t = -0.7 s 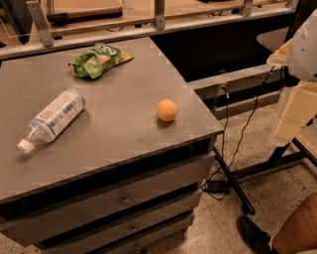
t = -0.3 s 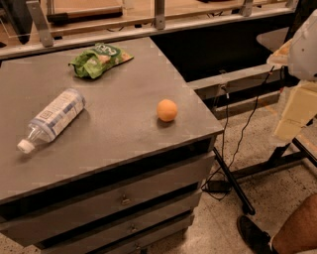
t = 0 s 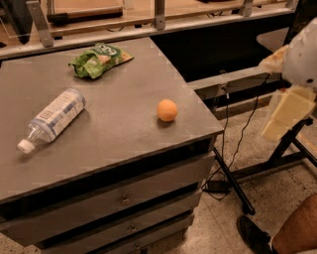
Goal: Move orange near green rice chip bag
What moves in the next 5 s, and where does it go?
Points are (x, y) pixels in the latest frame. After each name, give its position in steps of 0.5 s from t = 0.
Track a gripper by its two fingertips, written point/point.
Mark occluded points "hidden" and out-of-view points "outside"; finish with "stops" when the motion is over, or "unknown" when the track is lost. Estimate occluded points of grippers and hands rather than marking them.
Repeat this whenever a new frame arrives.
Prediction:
orange: (167, 110) (167, 110) (167, 110) (167, 110) (167, 110) (167, 110) (167, 110) (165, 108) (160, 100) (155, 82) (151, 72)
robot gripper: (264, 140)/(260, 65) (225, 140)/(232, 75) (196, 136)/(207, 78) (194, 136)/(206, 78) (189, 135)/(198, 79) (181, 134)/(189, 80) (173, 134)/(179, 81) (159, 122)/(161, 94) (152, 111)/(154, 89) (145, 91)/(150, 73) (140, 79)/(147, 64)

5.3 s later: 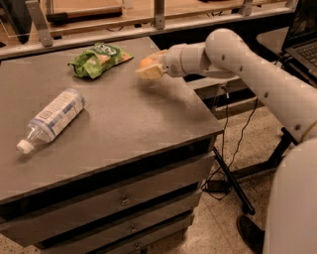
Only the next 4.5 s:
orange: (148, 66) (134, 63) (122, 62) (120, 62) (120, 62) (120, 62) (119, 61) (122, 61) (125, 61) (128, 60)
robot gripper: (137, 72)/(145, 59) (124, 69)/(132, 56) (112, 67)/(120, 55) (110, 68)/(119, 55) (110, 68)/(119, 55) (109, 70)/(122, 53) (108, 73)/(126, 50) (114, 75)/(135, 45) (119, 77)/(144, 40) (127, 76)/(152, 38)

